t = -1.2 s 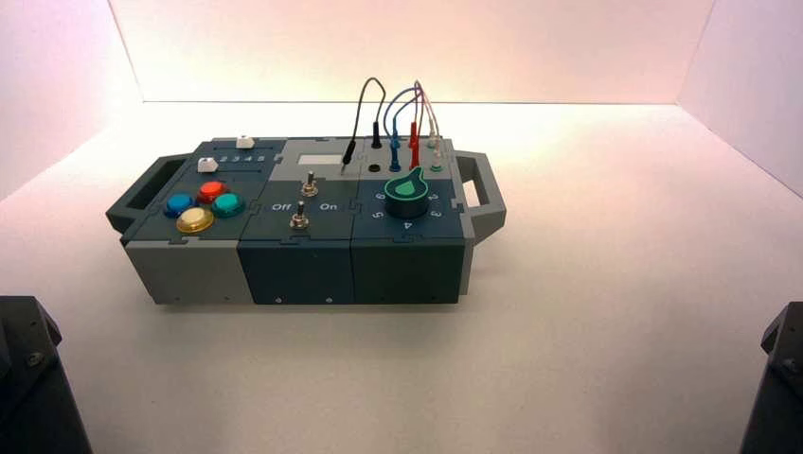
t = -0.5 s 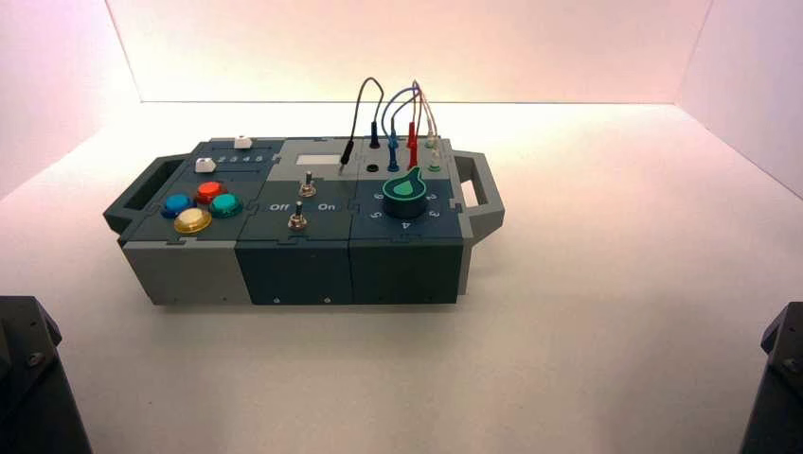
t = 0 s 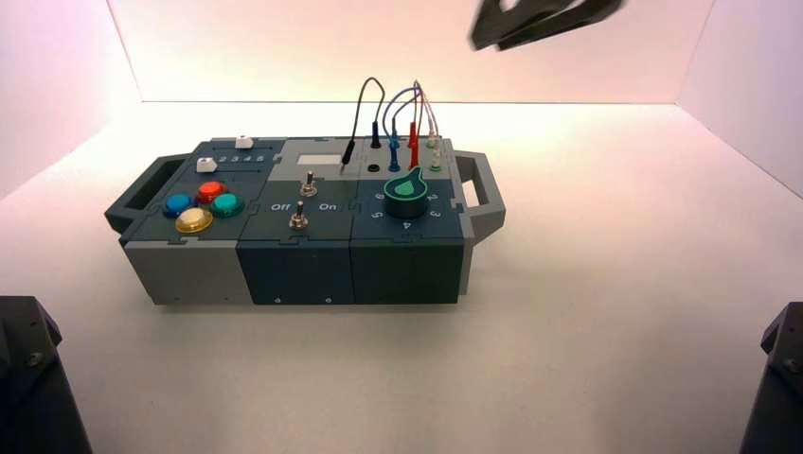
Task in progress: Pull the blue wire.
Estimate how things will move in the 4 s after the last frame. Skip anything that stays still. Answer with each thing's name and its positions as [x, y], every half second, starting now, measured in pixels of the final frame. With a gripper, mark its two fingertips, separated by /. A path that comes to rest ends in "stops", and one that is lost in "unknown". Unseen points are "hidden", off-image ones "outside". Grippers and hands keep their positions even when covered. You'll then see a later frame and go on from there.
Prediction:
robot's right gripper: [465, 36]/[526, 44] [363, 115]/[434, 103] [375, 151]/[439, 134] [361, 144]/[423, 127] [375, 161]/[431, 143] [388, 157]/[415, 148] [396, 154]/[407, 150] [399, 131]/[410, 127] [385, 107]/[431, 94]

